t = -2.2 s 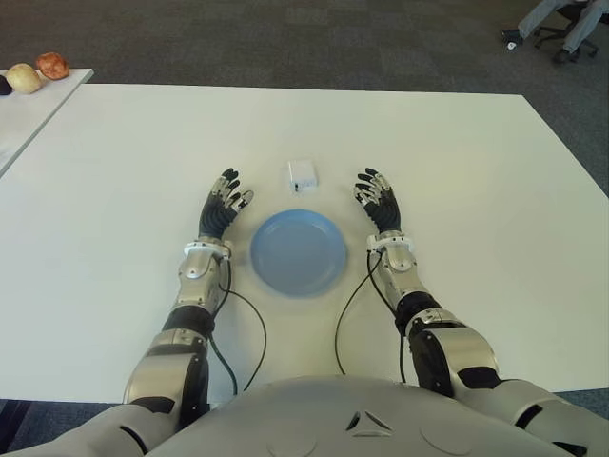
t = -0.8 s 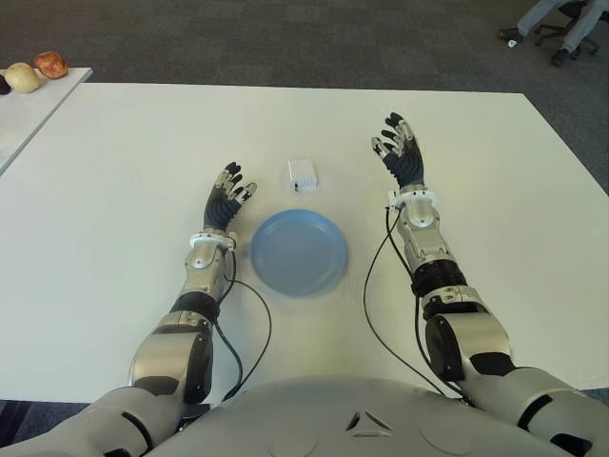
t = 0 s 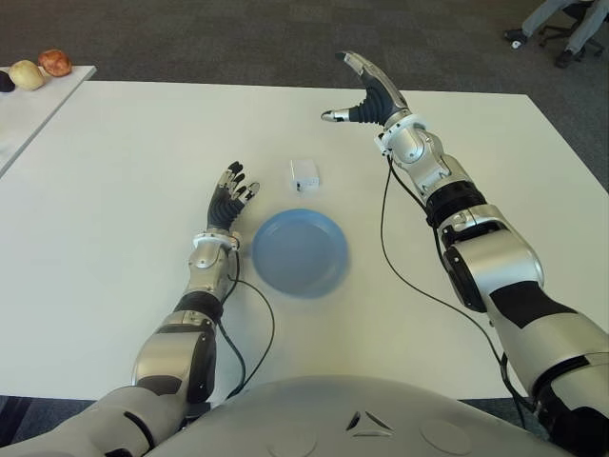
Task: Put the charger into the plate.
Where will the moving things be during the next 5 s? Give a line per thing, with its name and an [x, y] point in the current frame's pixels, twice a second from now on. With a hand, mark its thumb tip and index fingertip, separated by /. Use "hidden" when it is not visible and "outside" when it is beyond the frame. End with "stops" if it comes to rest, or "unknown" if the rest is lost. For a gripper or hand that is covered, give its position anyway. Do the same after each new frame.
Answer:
white charger: [304, 176] [304, 176] [304, 176] [304, 176] [304, 176] [304, 176] [304, 177] [304, 177] [326, 172] [350, 169] [369, 174]
right robot hand: [322, 116]/[338, 55] [316, 152]/[321, 102] [308, 174]/[307, 132] [304, 187]/[301, 147] [307, 200]/[299, 161] [307, 205]/[298, 165] [305, 205]/[300, 167] [303, 206]/[301, 168] [329, 200]/[326, 165] [357, 200]/[350, 165] [386, 208]/[368, 172]

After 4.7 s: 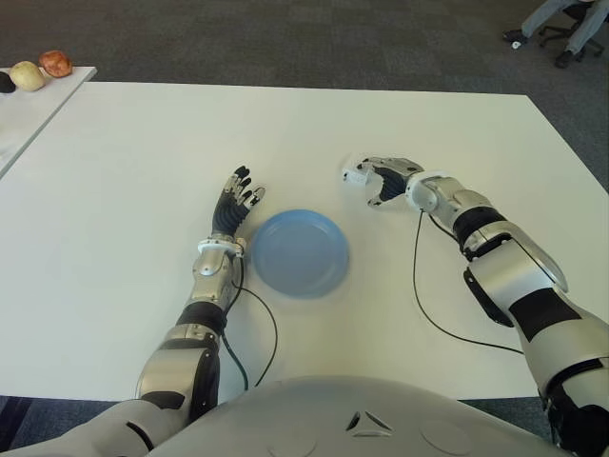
white charger: [358, 169] [379, 178] [381, 196] [383, 215] [378, 238] [373, 247] stops
right robot hand: [368, 203]/[358, 167] [402, 212]/[378, 177] [412, 230]/[382, 195] [422, 248]/[385, 214] [422, 269]/[377, 232] [415, 273]/[370, 234] [393, 267]/[361, 213] [381, 252]/[359, 194] [374, 248]/[354, 195] [370, 248]/[350, 201] [368, 248]/[348, 206]

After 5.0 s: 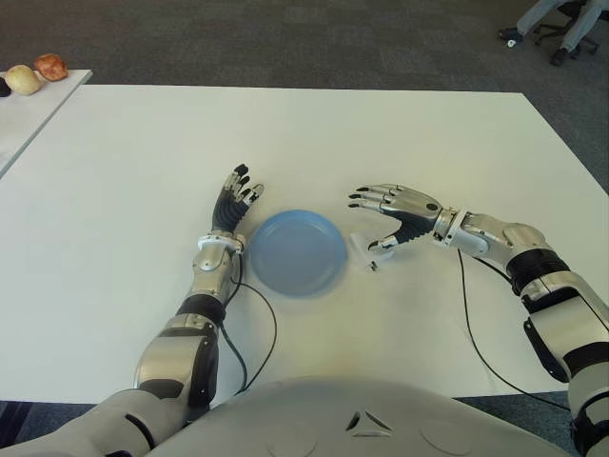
right robot hand: [368, 248]/[348, 206] [376, 251]/[353, 210] [384, 255]/[358, 214] [393, 256]/[365, 215] [395, 256]/[366, 215] [394, 259]/[365, 217] [390, 260]/[362, 221] [386, 261]/[359, 224] [382, 263]/[356, 227] [379, 260]/[355, 227] [377, 260]/[353, 223]

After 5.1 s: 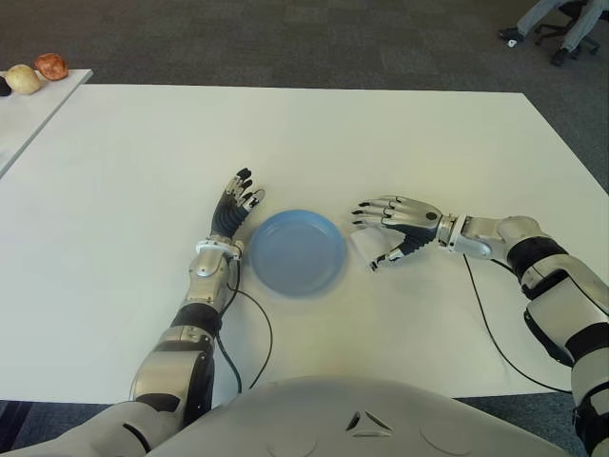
white charger: [372, 248] [372, 248] [372, 248] [372, 248] [372, 248] [371, 247] [370, 247] [370, 246] [367, 242] [355, 221] [338, 198]
right robot hand: [377, 260]/[352, 222] [375, 261]/[352, 222] [374, 262]/[351, 221] [373, 263]/[350, 224] [372, 264]/[353, 224] [371, 264]/[359, 224] [371, 264]/[364, 224] [371, 264]/[364, 223] [369, 258]/[361, 219] [362, 234]/[348, 202] [339, 212]/[327, 174]

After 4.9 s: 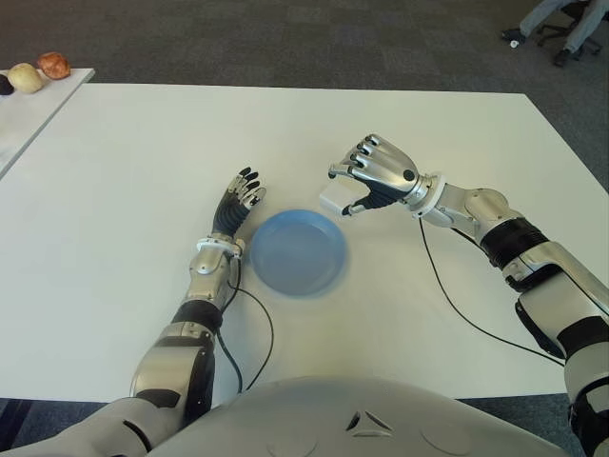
right robot hand: [343, 212]/[330, 175] [325, 208]/[312, 169] [327, 212]/[314, 174] [333, 215]/[319, 174] [342, 219]/[323, 175] [348, 222]/[327, 179] [348, 224]/[329, 184] [343, 216]/[331, 176] [334, 198]/[335, 161] [325, 179]/[340, 147] [320, 169]/[344, 142]

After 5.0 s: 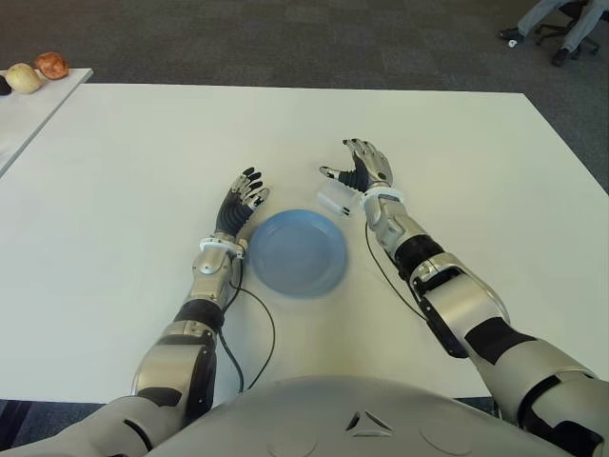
right robot hand: [320, 169]/[344, 142] [324, 173]/[349, 147] [327, 177]/[354, 150] [329, 188]/[355, 163] [328, 192]/[351, 166] [328, 198]/[351, 172] [328, 204]/[348, 178] [324, 202]/[345, 176] [322, 201]/[345, 175] [319, 201]/[340, 176] [317, 202]/[337, 177]

